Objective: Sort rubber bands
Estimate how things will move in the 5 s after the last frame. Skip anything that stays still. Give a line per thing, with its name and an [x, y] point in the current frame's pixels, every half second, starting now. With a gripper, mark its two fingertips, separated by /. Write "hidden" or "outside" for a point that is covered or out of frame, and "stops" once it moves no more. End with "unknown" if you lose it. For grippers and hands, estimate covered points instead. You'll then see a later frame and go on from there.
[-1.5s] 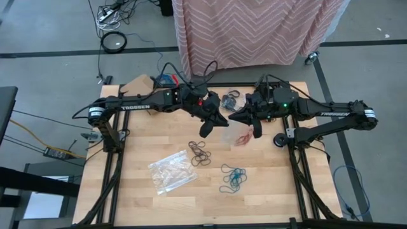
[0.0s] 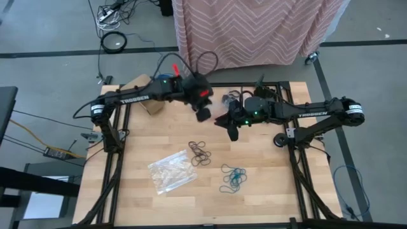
clear bag with red rubber bands: [218, 114] [216, 122] [213, 130] [211, 138] [210, 138] [211, 138] [216, 139] [218, 140] stops
robot's left gripper: [210, 104]/[211, 104] [204, 111]/[204, 111] [218, 120]/[218, 120] [209, 126]/[209, 131] [198, 117]/[199, 123] [192, 135]/[193, 139] [203, 136]/[203, 136] [202, 134]/[203, 134] [199, 134]/[201, 136] [203, 136]/[205, 138] [204, 137]/[207, 139]
robot's right gripper: [215, 123]/[215, 120] [221, 117]/[223, 114] [225, 135]/[227, 132] [228, 134]/[231, 132] [229, 133]/[231, 131] [229, 134]/[231, 131] [228, 133]/[230, 131] stops

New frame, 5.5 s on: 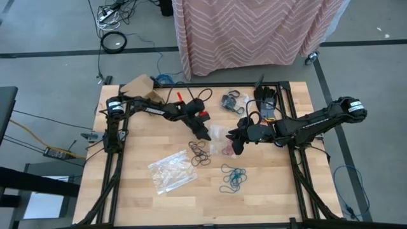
clear bag with red rubber bands: [223, 141] [225, 141] [225, 142] [226, 141] [222, 141] [218, 140] [215, 140] [215, 140] [216, 139] [218, 138] [217, 130]
robot's left gripper: [209, 139]/[210, 140] [219, 135]/[219, 135] [217, 134]/[217, 134] [203, 132]/[203, 132] [207, 144]/[207, 144] [217, 140]/[217, 141] [208, 126]/[208, 126] [208, 104]/[208, 105] [201, 108]/[201, 109] [201, 108]/[201, 108] [200, 115]/[198, 120]
robot's right gripper: [226, 136]/[229, 133] [226, 135]/[228, 132] [230, 143]/[231, 139] [228, 145]/[230, 143] [215, 141]/[218, 140] [210, 142]/[212, 140] [221, 150]/[222, 146] [214, 150]/[214, 145] [214, 154]/[214, 148] [217, 145]/[217, 145] [220, 133]/[220, 133]

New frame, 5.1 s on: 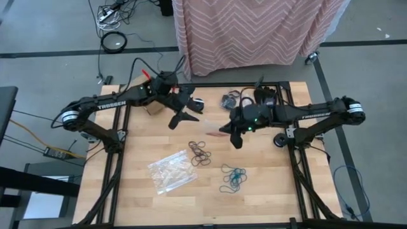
clear bag with red rubber bands: [217, 128] [211, 125] [211, 122] [211, 121] [208, 125] [209, 125] [208, 122] [204, 122] [200, 121] stops
robot's left gripper: [202, 114]/[199, 120] [203, 110]/[201, 118] [203, 115]/[203, 115] [202, 116]/[202, 116] [203, 114]/[203, 114] [204, 117]/[204, 117] [204, 117]/[204, 117] [203, 113]/[203, 113] [203, 112]/[202, 113] [202, 113]/[202, 114] [203, 111]/[201, 116]
robot's right gripper: [220, 130]/[220, 130] [216, 127]/[216, 127] [216, 124]/[216, 124] [214, 117]/[215, 111] [211, 113]/[213, 106] [203, 116]/[204, 110] [205, 114]/[205, 114] [206, 116]/[206, 115] stops

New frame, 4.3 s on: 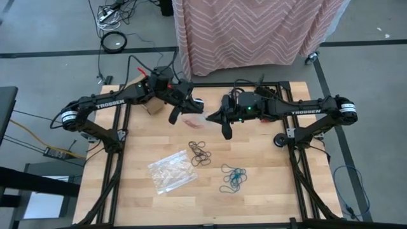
clear bag with red rubber bands: [198, 120] [198, 121] [198, 122] [198, 122] [197, 122] [196, 122] [196, 121] [196, 121] [195, 119] [193, 115] [191, 112]
robot's left gripper: [202, 112]/[202, 113] [203, 113]/[200, 117] [205, 106]/[203, 112] [202, 111]/[200, 116] [204, 115]/[204, 116] [203, 115]/[203, 115] [203, 116]/[203, 116] [203, 116]/[203, 116] [203, 117]/[203, 117] [204, 115]/[204, 115] [201, 103]/[201, 103]

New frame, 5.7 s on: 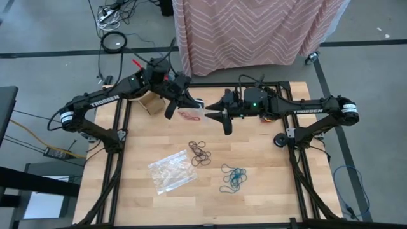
clear bag with red rubber bands: [193, 113] [192, 112] [192, 110] [191, 108] [196, 105] [203, 102] [219, 94] [229, 100] [239, 106] [243, 108] [247, 111]
robot's left gripper: [199, 107]/[199, 107] [202, 110]/[202, 110] [203, 105]/[203, 105] [200, 97]/[200, 97] [198, 94]/[198, 94] [195, 94]/[193, 99] [190, 101]/[188, 106] [188, 104]/[186, 109] stops
robot's right gripper: [205, 115]/[206, 109] [205, 111]/[205, 108] [206, 111]/[206, 111] [206, 113]/[206, 113] [206, 112]/[206, 112] [217, 100]/[217, 100] [228, 102]/[228, 102] [242, 106]/[242, 106] [253, 113]/[253, 113] [259, 118]/[260, 118] [259, 120]/[259, 120]

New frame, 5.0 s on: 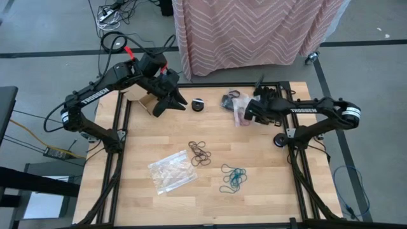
empty clear zip bag: [177, 169] [177, 169] [177, 169] [177, 169] [177, 169] [177, 169] [178, 169] [185, 166] [192, 163] [199, 148] [204, 121]
robot's left gripper: [187, 105]/[185, 110] [187, 105]/[185, 110] [187, 111]/[187, 115] [180, 142]/[180, 143] [180, 153]/[181, 155] [181, 153]/[183, 157] [180, 151]/[182, 156] [184, 156]/[184, 156] [195, 157]/[195, 157] [207, 130]/[207, 131] [209, 110]/[209, 110]
robot's right gripper: [259, 120]/[259, 120] [263, 114]/[266, 114] [233, 121]/[234, 119] [226, 160]/[227, 158] [220, 161]/[221, 159] [221, 162]/[221, 159] [221, 162]/[222, 159] [221, 159]/[221, 158] [218, 157]/[219, 155] [231, 130]/[230, 129] [232, 108]/[233, 106]

